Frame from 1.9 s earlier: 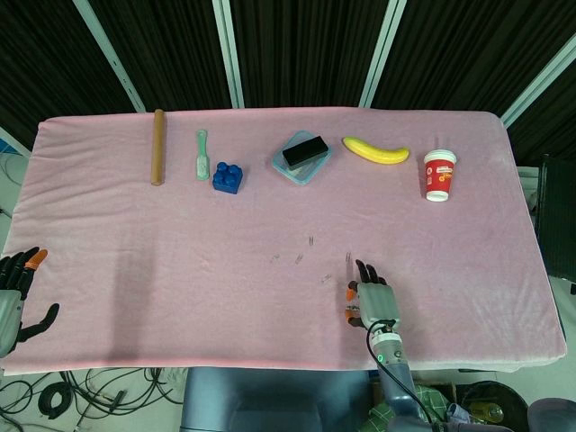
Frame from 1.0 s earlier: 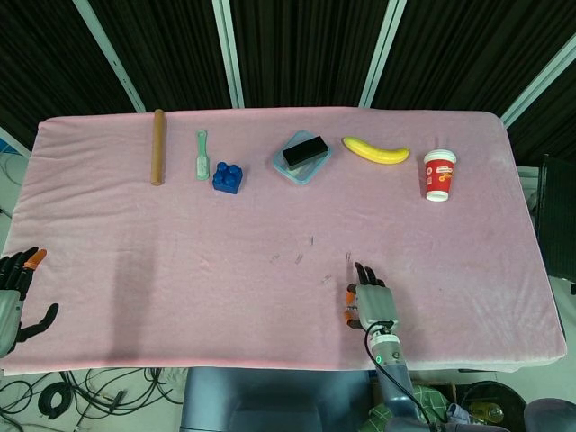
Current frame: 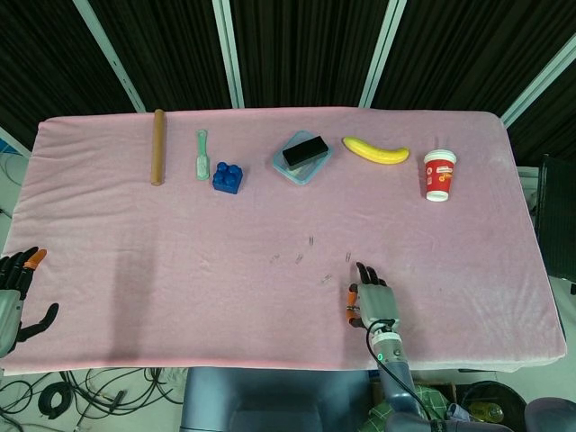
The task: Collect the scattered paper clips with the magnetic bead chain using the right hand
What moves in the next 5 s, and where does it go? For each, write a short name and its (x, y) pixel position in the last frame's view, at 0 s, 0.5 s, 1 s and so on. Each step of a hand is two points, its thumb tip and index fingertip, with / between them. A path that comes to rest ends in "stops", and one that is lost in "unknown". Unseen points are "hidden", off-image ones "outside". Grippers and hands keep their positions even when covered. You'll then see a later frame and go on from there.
magnetic bead chain: (359, 309) (359, 309) (359, 309) (359, 309) (359, 309) (359, 309) (355, 300) (338, 279) (319, 262) (305, 259) (306, 263)
right robot hand: (349, 311)/(350, 307) (349, 311)/(350, 307) (349, 311)/(350, 307) (349, 311)/(350, 307) (349, 311)/(350, 307) (349, 311)/(350, 307) (344, 300)/(346, 295) (328, 277)/(330, 271) (310, 257)/(312, 252) (296, 254)/(298, 249) (297, 259)/(299, 254)

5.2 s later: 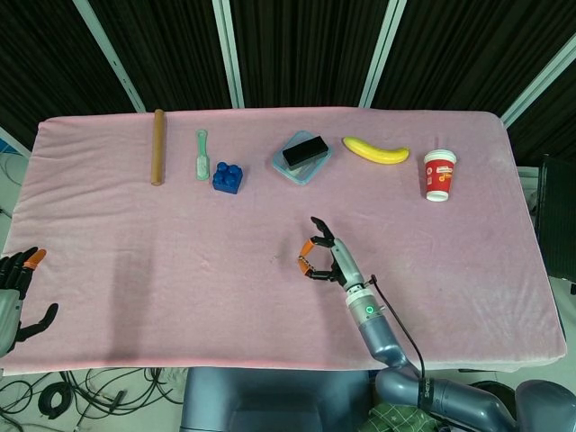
magnetic bead chain: (309, 265) (318, 268) (317, 271) (316, 272) (318, 272) (312, 266) (303, 253) (296, 251) (286, 251) (271, 249) (266, 251)
metal paper clip: (327, 278) (326, 278) (325, 279) (325, 280) (326, 280) (320, 275) (311, 262) (304, 260) (294, 260) (279, 258) (274, 259)
metal paper clip: (299, 259) (299, 259) (299, 259) (299, 259) (299, 259) (299, 259) (299, 259) (301, 258) (293, 259) (278, 257) (273, 259)
right robot hand: (300, 260)/(301, 256) (310, 262)/(311, 258) (309, 265)/(311, 261) (309, 267)/(310, 262) (310, 267)/(312, 262) (303, 262)/(305, 257) (295, 248)/(297, 244) (289, 247)/(291, 242) (278, 248)/(280, 242) (264, 246)/(266, 241) (258, 247)/(260, 243)

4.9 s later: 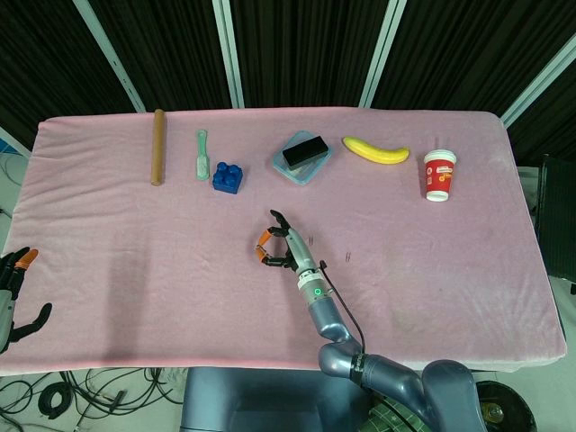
magnetic bead chain: (265, 252) (270, 246) (298, 228) (307, 227) (304, 231) (311, 236) (327, 245) (338, 249) (341, 250) stops
metal paper clip: (273, 260) (278, 255) (305, 237) (313, 236) (311, 240) (318, 245) (335, 254) (345, 257) (348, 258) stops
metal paper clip: (272, 260) (278, 254) (305, 236) (313, 235) (311, 239) (318, 245) (335, 253) (345, 257) (348, 258) stops
metal paper clip: (273, 260) (278, 255) (305, 237) (313, 236) (311, 240) (318, 245) (335, 254) (345, 257) (348, 258) stops
metal paper clip: (311, 240) hidden (311, 240) (311, 240) (311, 240) (318, 245) (335, 254) (345, 257) (348, 258) stops
right robot hand: (257, 248)/(259, 244) (262, 242)/(264, 237) (291, 224)/(293, 220) (301, 223)/(303, 219) (297, 227)/(299, 223) (303, 232)/(305, 227) (319, 240)/(321, 235) (330, 244)/(332, 239) (334, 245)/(336, 240) stops

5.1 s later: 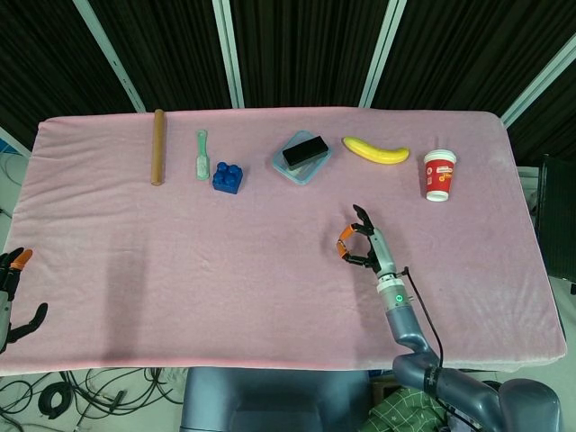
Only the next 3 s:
magnetic bead chain: (346, 248) (353, 260) (361, 266) (365, 268) stops
metal paper clip: (353, 257) (364, 266) hidden hidden hidden hidden (382, 268)
metal paper clip: (353, 257) (364, 265) hidden hidden hidden hidden (383, 267)
metal paper clip: (353, 257) (364, 265) hidden hidden hidden hidden (385, 267)
metal paper clip: (353, 257) (364, 264) hidden hidden hidden hidden (387, 266)
metal paper clip: (353, 257) (364, 262) hidden hidden hidden hidden (387, 263)
right robot hand: (338, 244)/(340, 239) (341, 257)/(343, 251) (350, 267)/(351, 263) (355, 272)/(355, 266) (359, 274)/(358, 270) (361, 277)/(349, 239) (400, 269)/(394, 217)

